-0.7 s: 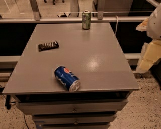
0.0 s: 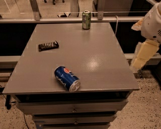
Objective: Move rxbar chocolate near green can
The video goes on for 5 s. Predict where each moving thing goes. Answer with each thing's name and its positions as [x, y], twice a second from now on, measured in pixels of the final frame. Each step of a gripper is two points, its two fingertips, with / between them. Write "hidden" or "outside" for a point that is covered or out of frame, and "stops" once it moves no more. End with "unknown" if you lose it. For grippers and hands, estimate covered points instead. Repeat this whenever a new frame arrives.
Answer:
robot gripper with yellow fingers: [133, 70]/[132, 28] [107, 59]/[108, 23] [89, 53]/[92, 20] [78, 51]/[83, 19] [69, 49]/[77, 20] [59, 48]/[70, 23] [55, 49]/[66, 26] [51, 50]/[63, 29] [49, 49]/[59, 33] [50, 45]/[55, 37] [52, 43]/[54, 40]

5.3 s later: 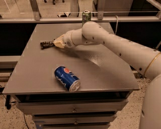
black rxbar chocolate bar: [50, 44] [58, 39] [69, 35] [77, 35] [77, 35] [82, 31] [88, 28] [92, 25] [92, 26] [92, 30] [92, 31]
robot gripper with yellow fingers: [54, 43]/[55, 40] [59, 35]/[60, 34] [69, 29]/[70, 27] [77, 29]/[78, 27] [77, 29]/[78, 27] [82, 25]/[83, 24] [87, 21]/[88, 20] [91, 19]/[92, 17] [92, 20]/[93, 18] [90, 28]/[98, 13] [91, 33]/[106, 10]

